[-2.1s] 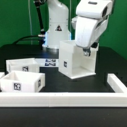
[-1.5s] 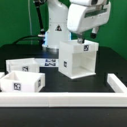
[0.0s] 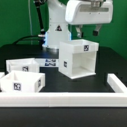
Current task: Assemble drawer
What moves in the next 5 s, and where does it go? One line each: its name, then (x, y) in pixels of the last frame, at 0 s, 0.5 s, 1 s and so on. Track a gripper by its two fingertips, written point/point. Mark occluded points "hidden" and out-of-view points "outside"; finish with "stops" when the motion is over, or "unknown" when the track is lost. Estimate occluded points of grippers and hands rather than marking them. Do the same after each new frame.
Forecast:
white drawer housing: (78, 59) (78, 59) (78, 59) (75, 59) (74, 60) (74, 62) (73, 66) (74, 71) (77, 71) (81, 69) (86, 68)
gripper: (82, 36)/(94, 35) (81, 44)/(94, 43) (81, 48)/(93, 46) (84, 48)/(88, 47) (86, 47)/(86, 47) (86, 49)/(86, 48) (87, 54)/(88, 53) (90, 58)/(91, 58) (92, 57)/(93, 57) (95, 58)/(96, 58) (98, 58)/(99, 58)

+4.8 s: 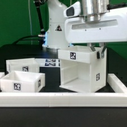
white drawer housing: (83, 68) (90, 68) (96, 70) (101, 72) (103, 73) (104, 74) stops
gripper: (97, 58)/(98, 58) (100, 57)/(101, 57) (100, 60)/(100, 60) (105, 63)/(106, 63) (107, 65)/(108, 65) (107, 65)/(110, 67) (102, 58)/(113, 61) (95, 41)/(111, 40) (79, 42)/(98, 42) (46, 52)/(67, 53) (37, 62)/(56, 62)

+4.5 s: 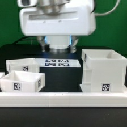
white drawer with knob: (23, 82) (23, 82) (23, 82) (23, 82) (23, 82) (22, 81) (22, 78) (25, 72) (31, 72) (37, 75) (43, 77)
gripper: (46, 52)/(67, 53) (37, 62)/(56, 62) (32, 71)/(52, 72) (30, 81)/(48, 83) (31, 82)/(50, 84) (37, 83)/(42, 83) (39, 83)/(40, 83) (43, 72)/(44, 72) (43, 70)/(44, 70) (46, 72)/(47, 71) (45, 72)/(45, 71)

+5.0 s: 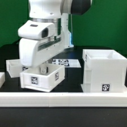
white drawer with knob: (43, 77) (52, 79) (57, 81) (61, 83) (68, 84) (72, 86) (73, 87) (75, 87) stops
gripper: (45, 72)/(45, 71) (46, 74)/(46, 73) (52, 77)/(52, 76) (52, 79)/(52, 78) (59, 79)/(59, 79) (62, 82)/(62, 81) (64, 82)/(64, 82) (66, 82)/(66, 82) stops

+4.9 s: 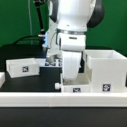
gripper: (66, 83)/(66, 82) (66, 83)/(66, 82) (65, 83)/(65, 82) (66, 83)/(66, 82) (66, 83)/(65, 82) (65, 83)/(65, 82) (66, 82)/(66, 82) (67, 83)/(66, 82) (65, 82)/(65, 81) (62, 73)/(62, 67) (47, 68)/(47, 61)

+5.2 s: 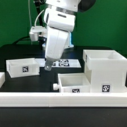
white drawer with knob: (74, 87) (74, 87) (74, 87) (80, 86) (80, 86) (80, 86) (81, 86) (83, 87) (88, 87) (90, 87) (90, 87)
gripper: (47, 68)/(46, 61) (40, 77)/(39, 69) (46, 83)/(44, 73) (56, 82)/(55, 73) (56, 82)/(55, 73) (60, 84)/(58, 74) (62, 84)/(61, 73) (62, 85)/(60, 74) (71, 87)/(68, 75) (62, 86)/(60, 75) (66, 87)/(65, 75)

